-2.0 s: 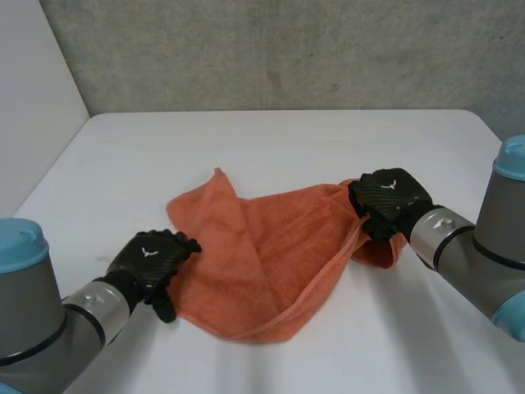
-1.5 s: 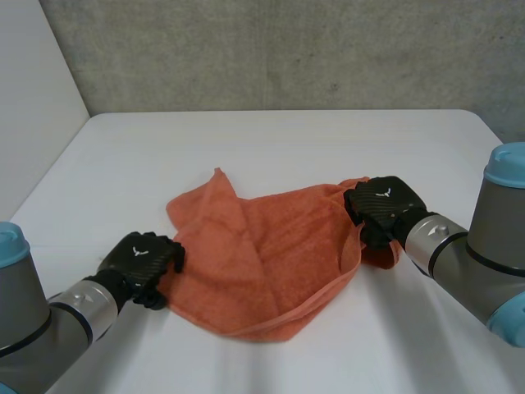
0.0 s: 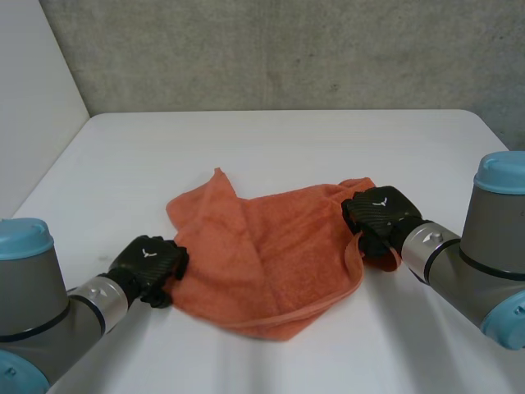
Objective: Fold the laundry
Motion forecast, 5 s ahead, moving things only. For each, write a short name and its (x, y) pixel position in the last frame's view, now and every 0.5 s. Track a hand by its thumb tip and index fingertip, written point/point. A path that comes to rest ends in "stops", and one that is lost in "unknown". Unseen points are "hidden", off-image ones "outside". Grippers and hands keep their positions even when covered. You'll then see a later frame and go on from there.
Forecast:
orange towel: (269, 254) (270, 250) (268, 254) (268, 254) (268, 250) (270, 248) (267, 204) (263, 149) (274, 168) (284, 187) (292, 169)
left robot hand: (165, 302)/(178, 277) (157, 282)/(171, 262) (162, 305)/(177, 277) (165, 304)/(177, 281) (157, 285)/(168, 264) (140, 277)/(153, 256) (125, 229)/(135, 208) (115, 166)/(121, 145) (118, 191)/(124, 170) (121, 216)/(127, 195) (119, 208)/(125, 188)
right robot hand: (363, 247)/(354, 232) (364, 241)/(357, 227) (363, 245)/(354, 231) (363, 247)/(354, 233) (365, 241)/(357, 227) (380, 258)/(366, 244) (384, 227)/(369, 212) (380, 172)/(370, 155) (395, 201)/(388, 185) (411, 230)/(407, 215) (419, 221)/(416, 205)

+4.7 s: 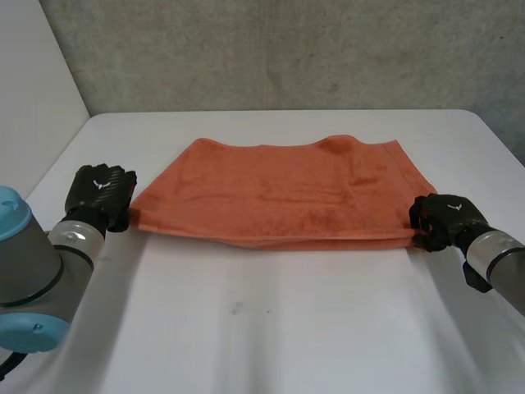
orange towel: (289, 195) (294, 152) (299, 110) (304, 68) (287, 160) (278, 211) (278, 221) stops
left robot hand: (122, 226)/(128, 205) (117, 196)/(123, 176) (112, 167)/(118, 147) (107, 138)/(113, 117) (113, 196)/(118, 176) (103, 259)/(113, 237) (101, 266)/(113, 242) (113, 235)/(122, 213) (115, 236)/(124, 215) stops
right robot hand: (417, 241)/(414, 227) (421, 207)/(416, 191) (425, 172)/(419, 155) (430, 138)/(421, 119) (431, 216)/(427, 202) (458, 270)/(445, 251) (468, 274)/(447, 246) (456, 260)/(436, 224) (457, 282)/(437, 246) (457, 273)/(442, 241) (452, 254)/(444, 238)

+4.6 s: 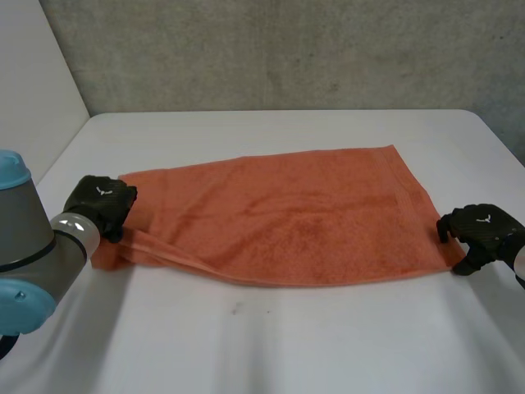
orange towel: (281, 219) (278, 218) (278, 220) (279, 219) (278, 215) (283, 208) (287, 200) (286, 199) (296, 203) (316, 205) (304, 208)
left robot hand: (116, 238)/(125, 217) (117, 240)/(126, 218) (118, 243)/(128, 221) (118, 244)/(128, 222) (117, 244)/(128, 222) (127, 214)/(135, 192) (136, 183)/(143, 162) (144, 163)/(156, 115) (153, 183)/(169, 115) (162, 225)/(180, 153) (181, 221)/(203, 148)
right robot hand: (458, 270)/(444, 240) (450, 250)/(444, 237) (449, 261)/(434, 240) (450, 251)/(445, 241) (457, 233)/(452, 223) (443, 203)/(437, 190) (428, 174)/(421, 158) (429, 147)/(424, 103) (458, 162)/(453, 117) (498, 204)/(491, 187) (446, 220)/(435, 194)

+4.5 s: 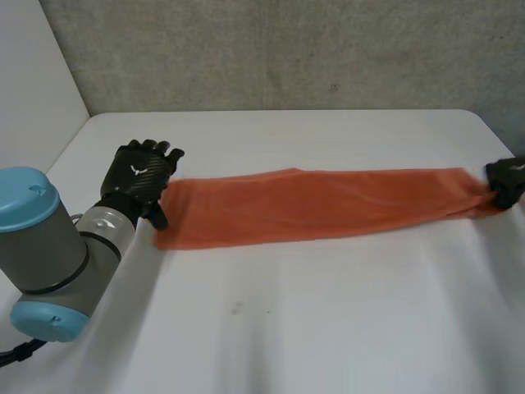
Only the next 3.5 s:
orange towel: (316, 205) (304, 208) (291, 211) (283, 213) (266, 214) (240, 213) stops
left robot hand: (162, 225)/(180, 153) (181, 221)/(203, 148) (201, 217)/(225, 144) (207, 221)/(233, 147) (199, 220)/(222, 145) (171, 209)/(186, 132) (217, 247)/(221, 184) (180, 163)/(187, 78)
right robot hand: (498, 204)/(491, 187) (446, 220)/(435, 194) (394, 236)/(379, 200) (368, 235)/(356, 206) (317, 197)/(304, 176) (244, 250)/(207, 195) (284, 234)/(269, 179) (326, 142)/(318, 69)

